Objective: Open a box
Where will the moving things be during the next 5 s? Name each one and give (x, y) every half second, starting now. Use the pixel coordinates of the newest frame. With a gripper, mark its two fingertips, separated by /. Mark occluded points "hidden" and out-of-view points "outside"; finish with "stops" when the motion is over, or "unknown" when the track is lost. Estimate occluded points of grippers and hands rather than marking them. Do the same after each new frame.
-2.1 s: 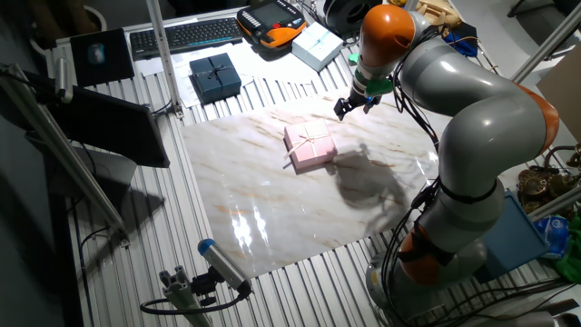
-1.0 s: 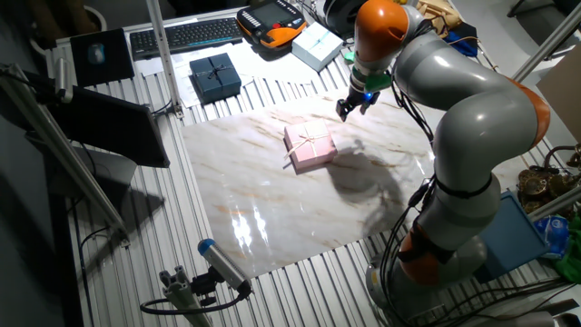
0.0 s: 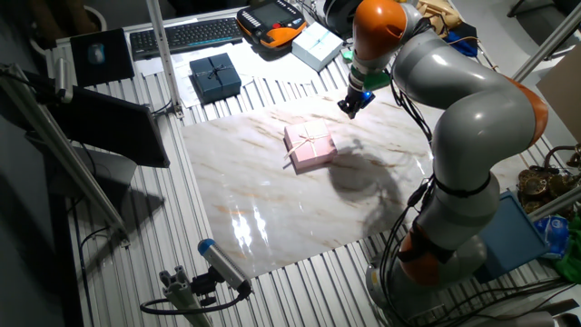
gripper: (349, 117)/(350, 117) (345, 118)/(345, 118) (332, 126)/(332, 126) (326, 129)/(326, 129) (322, 133)/(322, 133) (320, 135)/(320, 135) stops

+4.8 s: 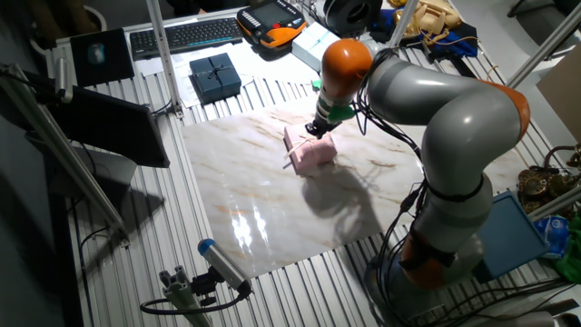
gripper: (318, 137)/(318, 137) (315, 136)/(315, 136) (313, 136)/(313, 136) (308, 137)/(317, 136) stops

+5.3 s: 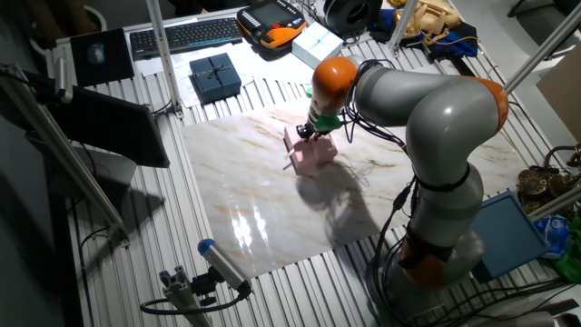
pink box lid with ribbon: (310, 143) (310, 143) (310, 142) (311, 141) (313, 140) (315, 137) (318, 134) (325, 131) (333, 128) (341, 128) (348, 127)
gripper: (306, 139)/(313, 138) (309, 139)/(311, 138) (310, 138)/(311, 138) (310, 137)/(311, 137) (311, 136)/(312, 136) (313, 132)/(314, 131) (318, 127)/(319, 127) (324, 123)/(325, 122) (332, 121)/(333, 121) (342, 119)/(343, 119) (348, 122)/(349, 121)

